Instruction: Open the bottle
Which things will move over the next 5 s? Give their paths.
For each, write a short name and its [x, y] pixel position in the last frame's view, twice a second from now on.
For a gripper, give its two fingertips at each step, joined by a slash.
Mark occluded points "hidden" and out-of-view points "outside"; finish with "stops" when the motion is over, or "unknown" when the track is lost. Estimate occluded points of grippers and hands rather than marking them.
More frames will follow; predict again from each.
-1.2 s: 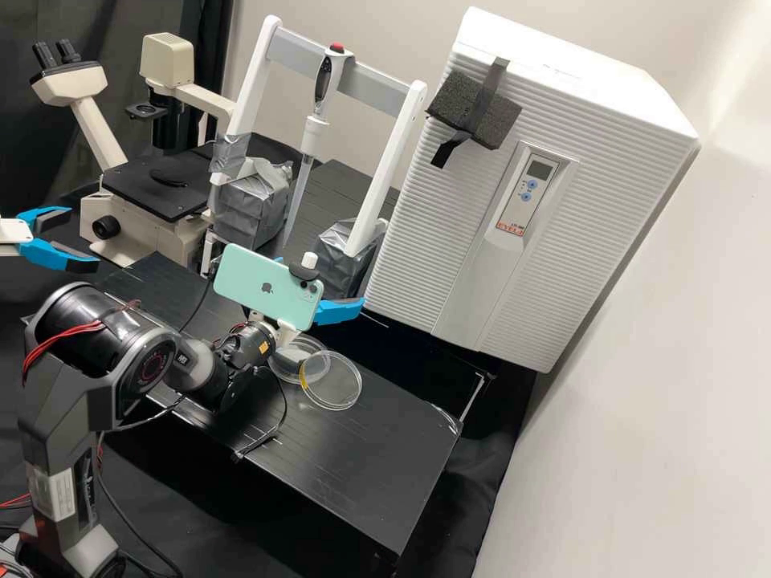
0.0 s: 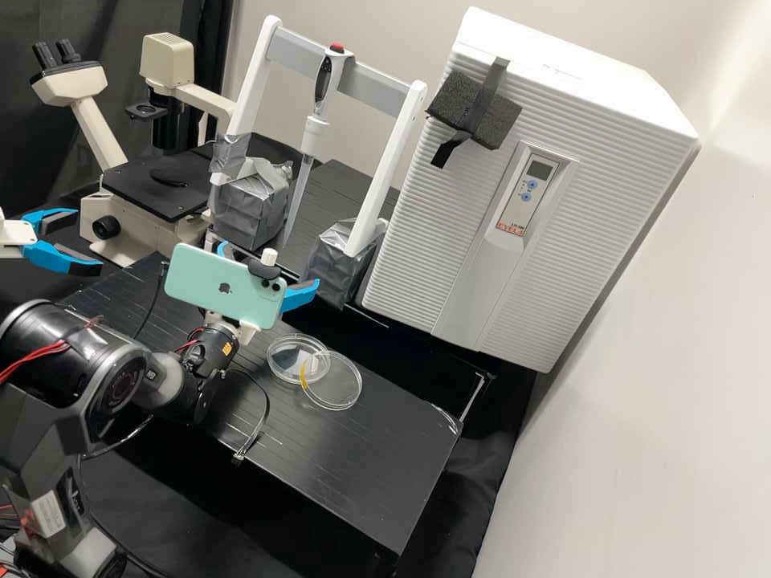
robot's right gripper: [319, 283]/[224, 242] [311, 298]/[219, 260] [280, 275]/[263, 268] [282, 276]/[265, 269] [283, 274]/[266, 267] [274, 265]/[256, 259] [275, 250]/[257, 244] [210, 262]/[190, 261] [212, 288]/[192, 286] [207, 291]/[187, 289] [267, 304]/[162, 293]

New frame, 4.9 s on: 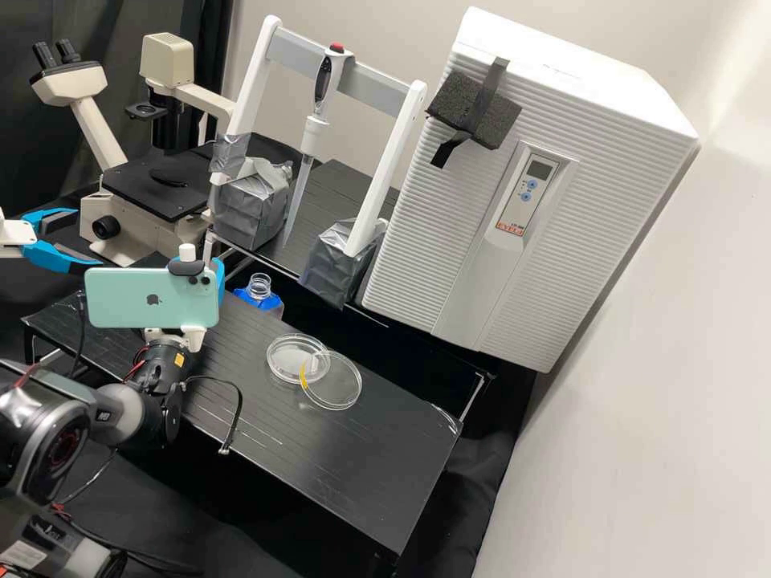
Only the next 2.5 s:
robot's right gripper: [213, 259]/[192, 258] [212, 287]/[192, 286] [206, 290]/[186, 289] [267, 304]/[162, 293] [266, 302]/[161, 293] [288, 284]/[182, 260]

